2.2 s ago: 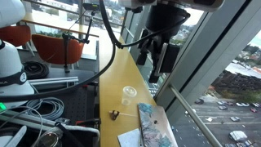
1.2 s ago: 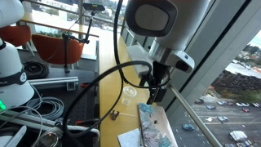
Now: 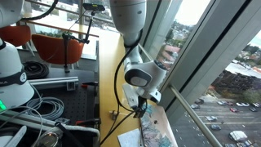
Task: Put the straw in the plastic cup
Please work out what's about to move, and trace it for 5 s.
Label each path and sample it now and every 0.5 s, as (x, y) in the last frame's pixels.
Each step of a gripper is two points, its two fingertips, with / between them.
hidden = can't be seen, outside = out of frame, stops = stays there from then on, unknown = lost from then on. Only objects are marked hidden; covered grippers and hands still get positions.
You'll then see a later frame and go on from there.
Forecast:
clear plastic straw: (123, 114) (123, 114) (124, 115) (124, 115) (125, 114) (127, 110) (126, 92) (126, 69) (126, 66) (125, 74) (125, 77)
dark staple remover: (115, 115) (115, 115) (115, 117) (115, 119) (115, 122) (115, 124) stops
gripper: (135, 117)/(130, 105) (131, 119)/(126, 107) (126, 119)/(122, 109) (125, 117)/(124, 113) (125, 116)/(125, 116) (130, 111)/(130, 111) (126, 95)/(126, 95) (126, 66)/(126, 66) (129, 68)/(129, 68) (125, 78)/(125, 78) (125, 77)/(126, 77)

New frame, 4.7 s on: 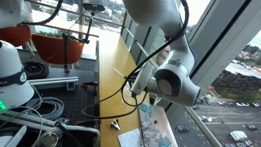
clear plastic straw: (124, 76) (126, 77) (128, 79) (128, 82) (127, 82) (128, 83) (129, 83) (127, 82) stops
gripper: (124, 78)/(125, 78) (126, 77)/(126, 77) (127, 79)/(127, 79) (126, 82)/(126, 82) (126, 82)/(126, 82) (127, 84)/(127, 83) (128, 84)/(128, 84) (126, 82)/(126, 82) (126, 81)/(126, 81) (127, 81)/(127, 81) (125, 83)/(125, 83)

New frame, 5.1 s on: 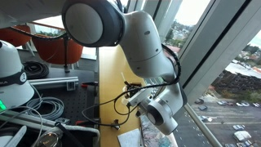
clear plastic straw: (126, 82) (126, 83) (127, 83) (127, 83) (127, 84) (127, 85) (126, 86) (127, 91) (127, 95) stops
gripper: (124, 83)/(125, 83) (124, 82)/(124, 82) (126, 84)/(126, 84) (127, 84)/(127, 84) (125, 83)/(125, 83) (125, 85)/(125, 85) (124, 86)/(124, 86) (125, 87)/(126, 86) (124, 89)/(130, 84) (124, 87)/(133, 77) (124, 67)/(128, 56)

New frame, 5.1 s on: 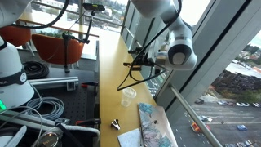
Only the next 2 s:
gripper: (124, 64)/(128, 53) (120, 51)/(118, 41) (111, 64)/(104, 56) (104, 65)/(98, 62) (117, 73)/(109, 72)

